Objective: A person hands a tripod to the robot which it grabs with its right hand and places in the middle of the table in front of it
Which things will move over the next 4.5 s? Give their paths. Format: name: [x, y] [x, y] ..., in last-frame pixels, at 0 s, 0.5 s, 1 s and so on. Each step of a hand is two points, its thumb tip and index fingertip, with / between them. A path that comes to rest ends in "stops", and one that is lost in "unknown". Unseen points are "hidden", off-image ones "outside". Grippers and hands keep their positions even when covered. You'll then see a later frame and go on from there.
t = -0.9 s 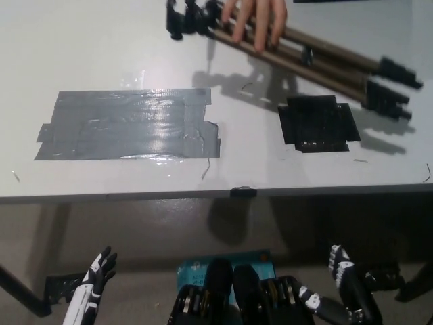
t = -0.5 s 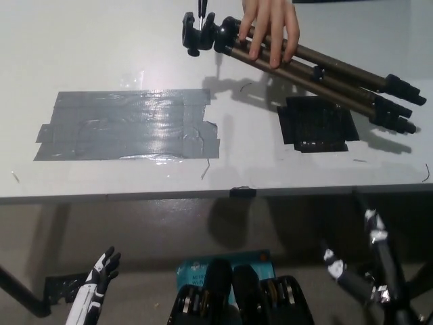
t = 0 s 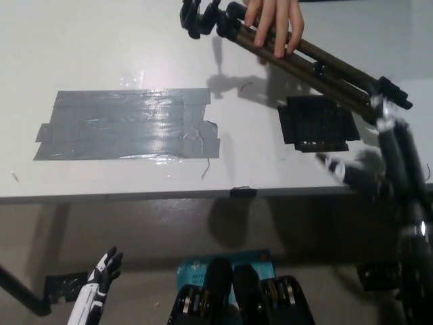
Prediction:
folded bronze and black tripod: [301, 62] [309, 37] [315, 39] [311, 43] [315, 59] [312, 87] [309, 106] [311, 112] [315, 119] [316, 122]
left robot hand: [119, 272]/[115, 248] [120, 261]/[116, 236] [122, 253]/[118, 228] [126, 252]/[122, 226] [131, 255]/[124, 227] [134, 249]/[127, 220] [136, 247]/[129, 217] [137, 251]/[129, 220] [137, 251]/[129, 220] [139, 246]/[130, 215]
right robot hand: [317, 156]/[370, 83] [328, 81]/[351, 0] [317, 80]/[325, 0] [320, 64]/[325, 24] [323, 79]/[327, 34] [321, 109]/[319, 54] [313, 129]/[313, 70] [309, 133]/[315, 74] [327, 134]/[335, 71] [329, 169]/[340, 92]
human hand: [262, 63]/[290, 53] [267, 46]/[296, 22] [272, 53]/[297, 26] [273, 58]/[299, 39] [265, 7]/[301, 12] outside outside outside outside outside

